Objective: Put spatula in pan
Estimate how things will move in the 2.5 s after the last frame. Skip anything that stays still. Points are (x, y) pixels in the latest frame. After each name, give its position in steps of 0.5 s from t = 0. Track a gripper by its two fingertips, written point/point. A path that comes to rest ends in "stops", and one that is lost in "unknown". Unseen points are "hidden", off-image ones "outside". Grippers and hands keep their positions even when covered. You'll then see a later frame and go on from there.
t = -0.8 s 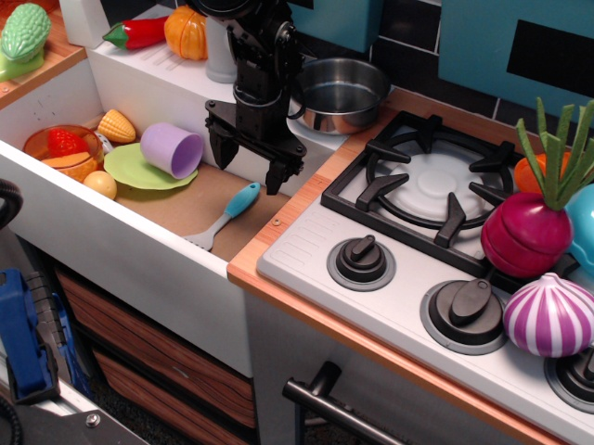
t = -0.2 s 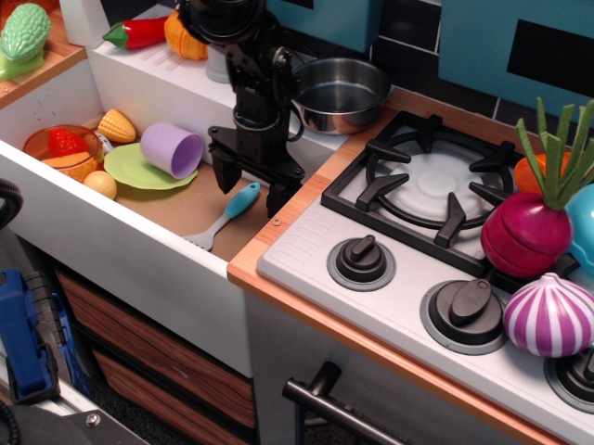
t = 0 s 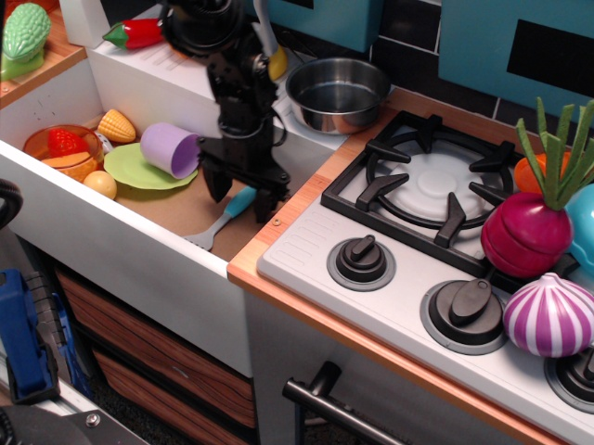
toy spatula with blue handle: (223, 219) (226, 223) (227, 221) (224, 163) (239, 117) (264, 73)
black robot gripper: (217, 201)/(260, 223) (230, 210)/(253, 220) (239, 206)/(260, 218) (235, 151)/(257, 164) (252, 107)/(274, 121) (282, 64)/(303, 78)

